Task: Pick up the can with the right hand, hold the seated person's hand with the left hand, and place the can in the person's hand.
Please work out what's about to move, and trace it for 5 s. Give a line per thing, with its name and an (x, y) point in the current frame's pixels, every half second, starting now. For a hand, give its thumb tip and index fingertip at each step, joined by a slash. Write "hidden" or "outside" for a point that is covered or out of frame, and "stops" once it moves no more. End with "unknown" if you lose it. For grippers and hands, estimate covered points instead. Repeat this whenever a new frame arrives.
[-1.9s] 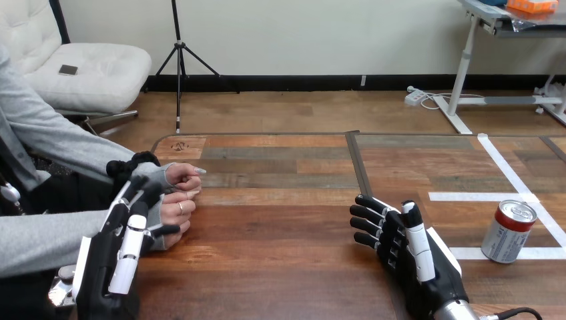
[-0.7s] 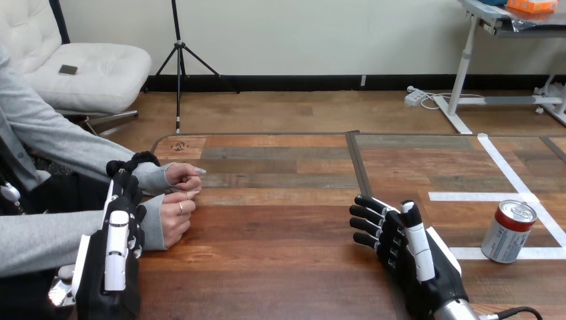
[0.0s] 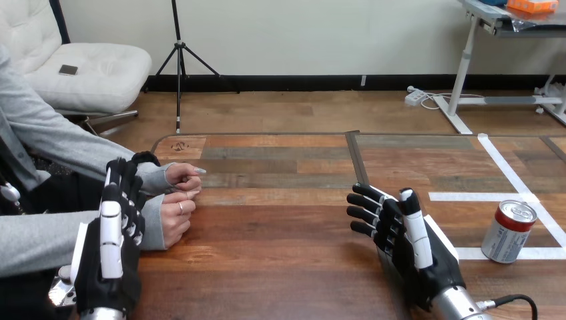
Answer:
left robot hand: (111, 188)/(113, 162) (112, 188)/(114, 162) (114, 191)/(117, 164) (115, 193)/(119, 165) (115, 193)/(119, 165) (116, 194)/(120, 165) stops
right robot hand: (406, 192)/(355, 187) (411, 183)/(357, 177) (432, 156)/(372, 145) (461, 122)/(396, 107) (498, 91)/(435, 75) (527, 91)/(470, 76) (544, 107)/(499, 93) (556, 126)/(527, 109) (565, 144)/(549, 125) (565, 159)/(544, 138) (565, 164)/(546, 145)

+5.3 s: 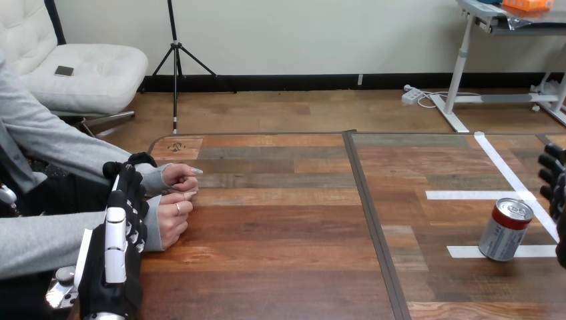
right robot hand: (565, 166)/(547, 149) (529, 166)/(533, 165) (509, 181)/(525, 173) (488, 196)/(517, 180) (468, 210)/(509, 187) (467, 214)/(508, 188) (467, 217)/(507, 189) (469, 217)/(505, 190) (472, 217)/(503, 191) (475, 217)/(501, 192) (477, 221)/(499, 194)

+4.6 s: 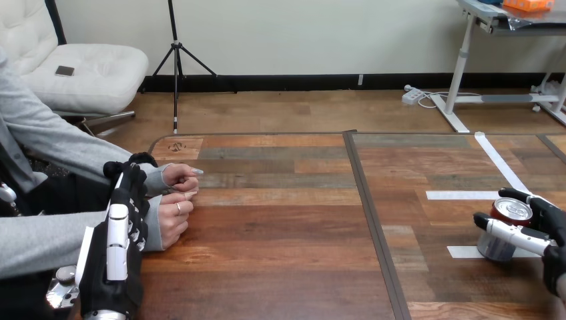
silver and red can: (507, 231) (507, 231) (507, 231) (505, 230) (503, 231) (503, 233) (500, 232) (499, 231) (498, 228) (499, 220) (489, 215)
left robot hand: (120, 193)/(129, 167) (120, 193)/(130, 167) (121, 193)/(131, 167) (122, 193)/(131, 167) (122, 193)/(131, 167) (121, 193)/(131, 167) (120, 193)/(130, 167) (121, 192)/(130, 167) (122, 192)/(130, 167) (124, 193)/(132, 167) (154, 197)/(159, 164)
right robot hand: (476, 217)/(501, 192) (477, 222)/(499, 194) (478, 227)/(497, 196) (482, 230)/(500, 198) (489, 236)/(512, 203) (485, 239)/(516, 206) (480, 240)/(511, 204) (478, 239)/(510, 202) (478, 237)/(510, 199) (478, 229)/(509, 192) (471, 224)/(501, 186)

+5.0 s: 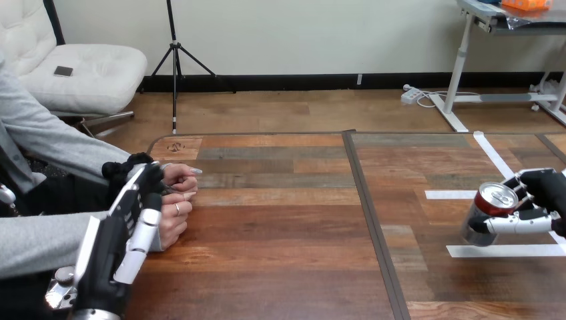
silver and red can: (489, 215) (484, 200) (479, 197) stops
left robot hand: (154, 197)/(159, 164) (178, 198)/(173, 165) (196, 215)/(171, 149) (184, 215)/(153, 132) (178, 215)/(151, 133) (172, 216)/(149, 134) (169, 222)/(149, 142) (168, 232)/(151, 156) (168, 240)/(154, 167) (166, 250)/(157, 178) (162, 260)/(156, 191)
right robot hand: (471, 224)/(501, 186) (466, 211)/(495, 171) (463, 209)/(490, 168) (461, 210)/(487, 168) stops
person's right hand with ring: (194, 193)/(190, 209) (194, 193)/(190, 209) (195, 193)/(192, 209) (194, 194)/(190, 210) (197, 197)/(194, 213) (201, 201)/(198, 216) (205, 204)/(203, 219) (210, 207)/(208, 222) (213, 207)/(210, 222) stops

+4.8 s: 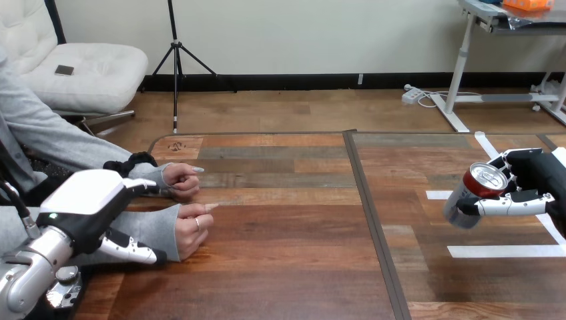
left robot hand: (164, 257)/(157, 187) (159, 265)/(154, 196) (153, 273)/(151, 204) (149, 273)/(153, 202) (138, 270)/(149, 199) (133, 269)/(142, 202) (130, 269)/(138, 204) (129, 268)/(135, 205) stops
person's right hand with ring: (214, 206)/(211, 221) (216, 206)/(213, 221) (219, 207)/(215, 221) (221, 209)/(218, 223) (223, 210)/(218, 225) (225, 212)/(219, 225) (226, 213)/(220, 226) (228, 214)/(221, 227) stops

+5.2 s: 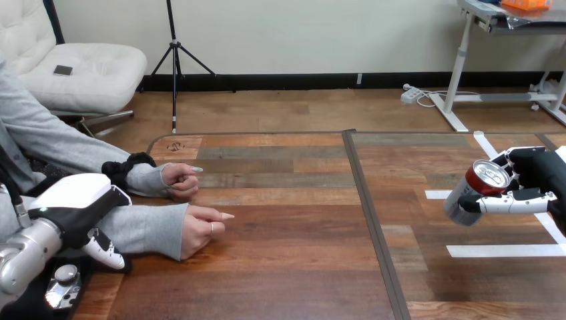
silver and red can: (477, 193) (477, 193) (477, 193) (477, 193) (476, 193) (473, 193) (467, 194) (464, 193) (464, 189) (457, 187) (443, 186)
left robot hand: (129, 268)/(131, 206) (130, 266)/(132, 204) (133, 260)/(132, 201) (136, 254)/(133, 198) (140, 248)/(136, 195) (145, 246)/(140, 193) (149, 243)/(145, 190) (153, 241)/(149, 187) (157, 239)/(153, 184) (164, 235)/(159, 181) (171, 234)/(165, 179)
right robot hand: (460, 204)/(488, 164) (460, 204)/(488, 164) (460, 204)/(488, 164) (460, 204)/(488, 164) (459, 204)/(488, 163) (456, 204)/(485, 163) (450, 205)/(478, 164) (448, 204)/(475, 163) (448, 200)/(475, 159) (440, 198)/(467, 157) (426, 196)/(453, 156)
person's right hand with ring: (231, 216)/(224, 228) (231, 215)/(224, 227) (232, 214)/(225, 226) (233, 213)/(226, 226) (235, 213)/(228, 226) (239, 212)/(235, 227) (244, 205)/(254, 227) (248, 198)/(269, 230) (252, 192)/(276, 233) (256, 187)/(282, 233) (261, 186)/(287, 233)

